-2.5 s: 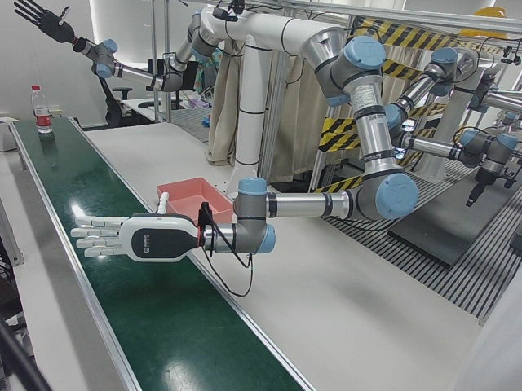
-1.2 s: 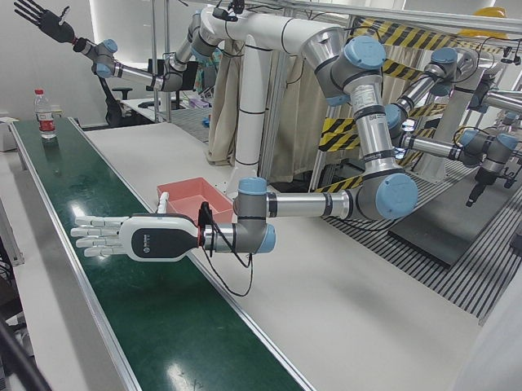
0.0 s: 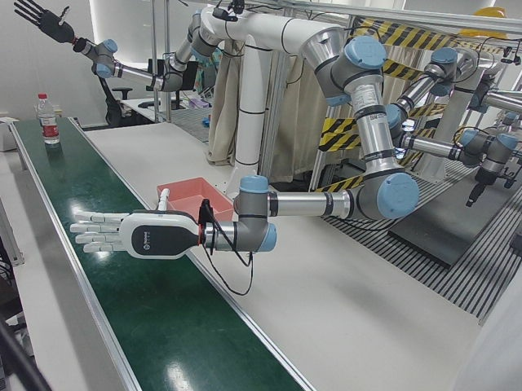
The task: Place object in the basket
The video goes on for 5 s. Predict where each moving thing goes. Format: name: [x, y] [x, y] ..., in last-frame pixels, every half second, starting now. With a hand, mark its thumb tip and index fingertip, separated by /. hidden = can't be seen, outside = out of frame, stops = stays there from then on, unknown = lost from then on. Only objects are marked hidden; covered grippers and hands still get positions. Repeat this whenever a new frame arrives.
clear water bottle with red cap: [48, 121] [49, 123] [51, 126] [52, 128] [54, 130] [56, 132] [57, 134] [59, 136] [61, 139] [63, 141] [65, 145]

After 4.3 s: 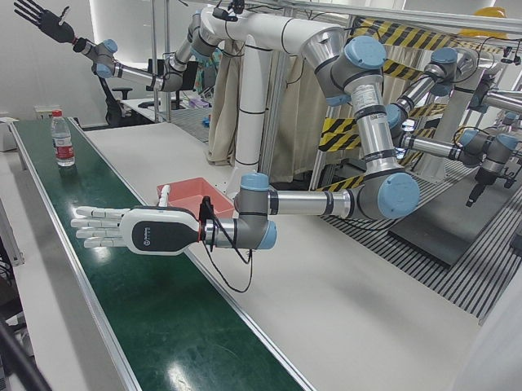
clear water bottle with red cap: [62, 140] [64, 143] [66, 147] [69, 150] [71, 153] [74, 157] [76, 160] [79, 163] [81, 167] [83, 170] [85, 173]
right robot hand (white): [167, 187]/[77, 210] [167, 187]/[77, 211] [167, 188]/[78, 212] [167, 188]/[78, 212] [167, 187]/[77, 212] [165, 186]/[75, 211] [157, 183]/[68, 205] [149, 180]/[61, 200] [143, 177]/[56, 195] stops

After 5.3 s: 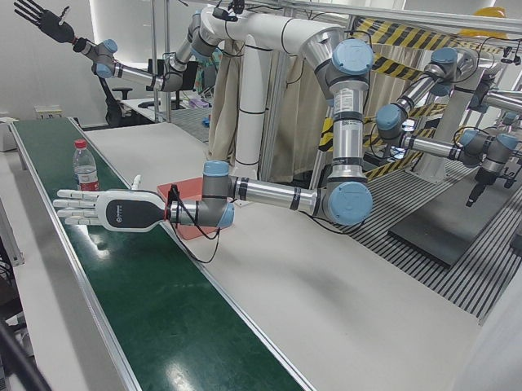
clear water bottle with red cap: [86, 175] [90, 181] [93, 185] [95, 189] [97, 190] [101, 186] [116, 170] [137, 156] [153, 157] [170, 158] [184, 178]
right robot hand (white): [139, 176]/[58, 193] [129, 179]/[50, 196] [126, 176]/[48, 194] [125, 173]/[49, 189] [121, 170]/[55, 184] [109, 169]/[74, 178] [119, 155]/[96, 161] [140, 142]/[118, 147] [158, 142]/[136, 149] [175, 142]/[154, 150] [187, 141]/[153, 152]

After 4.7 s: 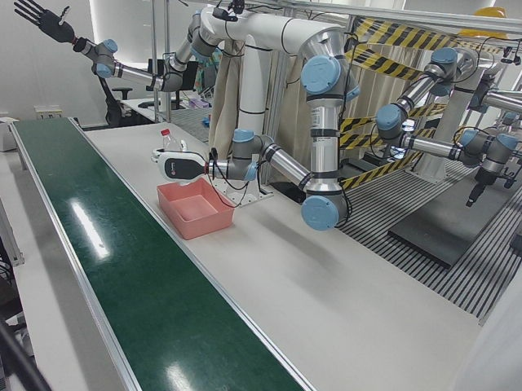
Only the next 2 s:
clear water bottle with red cap: [175, 159] [189, 186] [200, 207] [205, 208] [210, 210]
right robot hand (white): [181, 142]/[160, 151] [189, 141]/[150, 152] [194, 139]/[143, 153] [192, 134]/[144, 152] [190, 129]/[146, 150]

